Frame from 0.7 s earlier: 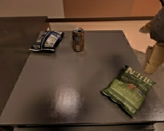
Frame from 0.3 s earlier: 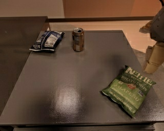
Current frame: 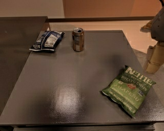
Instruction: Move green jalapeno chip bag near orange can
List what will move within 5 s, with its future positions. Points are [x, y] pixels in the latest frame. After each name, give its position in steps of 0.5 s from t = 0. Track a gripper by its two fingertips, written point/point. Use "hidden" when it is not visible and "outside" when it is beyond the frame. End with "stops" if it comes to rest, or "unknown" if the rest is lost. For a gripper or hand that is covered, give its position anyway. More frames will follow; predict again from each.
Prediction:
green jalapeno chip bag: [129, 91] [129, 91] [129, 91] [129, 91] [129, 91] [129, 90] [128, 87] [124, 78] [121, 68] [112, 56] [106, 47]
robot gripper: [141, 30]/[147, 72] [138, 38]/[151, 79] [133, 47]/[155, 91] [127, 58]/[157, 101] [122, 66]/[154, 103] [122, 73]/[147, 99] [127, 79]/[138, 92] [124, 71]/[132, 79] [121, 64]/[126, 67] [112, 51]/[116, 55] [106, 42]/[110, 46]

